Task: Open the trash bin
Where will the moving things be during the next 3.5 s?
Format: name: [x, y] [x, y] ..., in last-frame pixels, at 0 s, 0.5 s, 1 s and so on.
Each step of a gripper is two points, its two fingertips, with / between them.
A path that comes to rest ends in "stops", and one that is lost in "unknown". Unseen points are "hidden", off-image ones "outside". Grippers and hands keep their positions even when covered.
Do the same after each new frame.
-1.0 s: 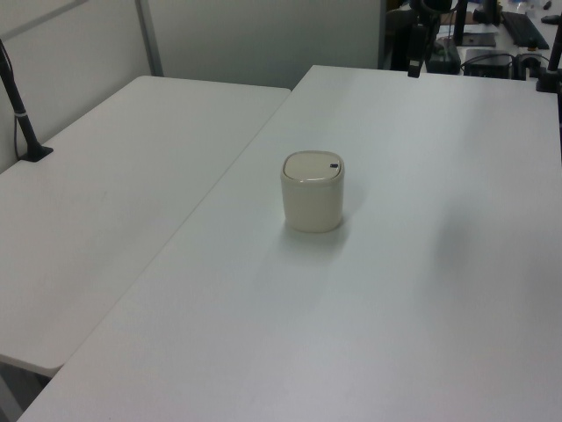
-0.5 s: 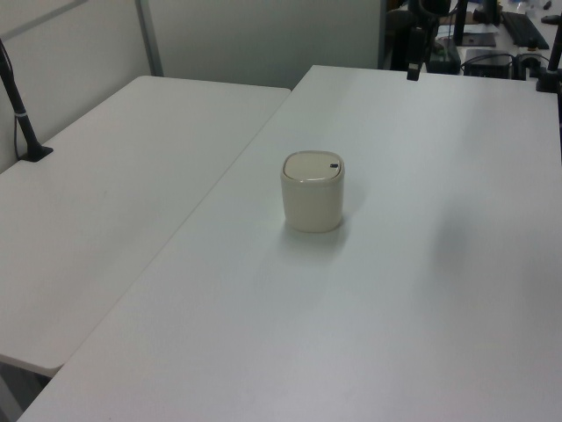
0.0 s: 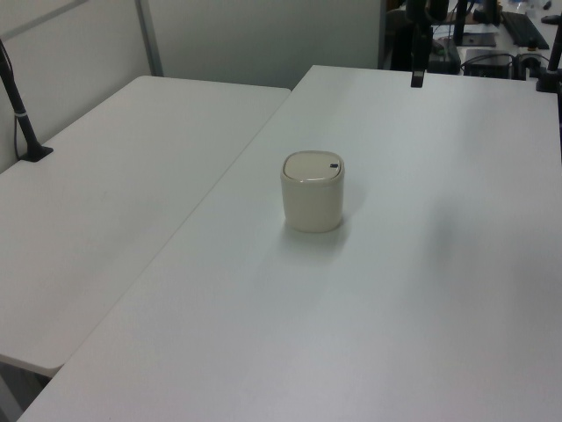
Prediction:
gripper: [418, 69]/[416, 87] [389, 94]/[387, 103] [350, 111]/[350, 111] [333, 144]/[332, 144] [332, 164]/[331, 164] [332, 150]/[332, 150] [375, 102]/[364, 107] [425, 68]/[404, 83]

